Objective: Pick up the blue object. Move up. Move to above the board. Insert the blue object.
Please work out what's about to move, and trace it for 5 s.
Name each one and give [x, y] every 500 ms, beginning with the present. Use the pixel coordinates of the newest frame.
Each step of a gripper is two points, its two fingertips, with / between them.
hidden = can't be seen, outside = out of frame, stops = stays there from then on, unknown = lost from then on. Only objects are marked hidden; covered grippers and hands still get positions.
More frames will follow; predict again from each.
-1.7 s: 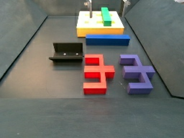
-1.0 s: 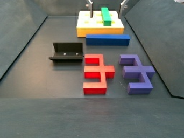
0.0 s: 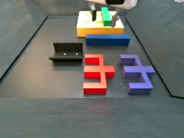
blue rectangular bar: [108, 40] [108, 40] [108, 40] [108, 40] [108, 40] [108, 40] [108, 42] [108, 41] [108, 41] [108, 35] [107, 28]
gripper: [94, 20]/[112, 26] [97, 21]/[109, 28] [101, 21]/[107, 29] [105, 25]/[110, 32] [108, 30]/[111, 38] [108, 35]/[111, 44] [108, 39]/[110, 43] [108, 38]/[109, 42] [108, 39]/[110, 43] [107, 37]/[109, 41] [107, 24]/[109, 27]

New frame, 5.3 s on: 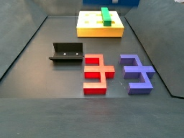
blue rectangular bar: [111, 1] hidden hidden hidden hidden hidden hidden hidden hidden [91, 13] [91, 15]
gripper: outside/[114, 2] outside outside outside outside outside outside outside [86, 3]/[93, 3] [88, 10]/[95, 11] [88, 13]/[95, 14]

